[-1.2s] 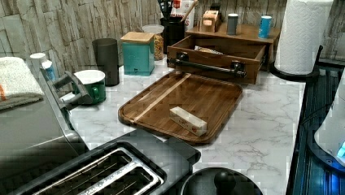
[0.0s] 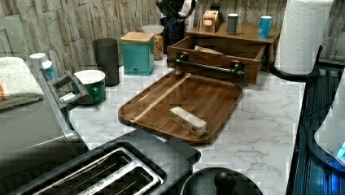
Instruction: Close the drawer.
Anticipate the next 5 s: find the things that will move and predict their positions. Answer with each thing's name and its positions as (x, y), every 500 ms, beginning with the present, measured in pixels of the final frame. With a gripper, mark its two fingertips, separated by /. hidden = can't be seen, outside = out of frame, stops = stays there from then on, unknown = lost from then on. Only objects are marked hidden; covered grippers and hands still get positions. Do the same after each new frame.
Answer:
wooden drawer with black handle: (217, 58) (217, 58) (217, 58) (217, 58) (218, 56) (221, 54) (224, 51) (228, 48) (230, 46) stops
robot gripper: (174, 40)/(177, 39) (183, 61)/(185, 60) (186, 72)/(189, 71) (188, 81)/(191, 79) (192, 82)/(195, 81) (199, 74)/(202, 74) (206, 66)/(209, 66) (211, 62)/(214, 62) (215, 59)/(217, 58) (217, 56)/(219, 56) (217, 56)/(219, 55)

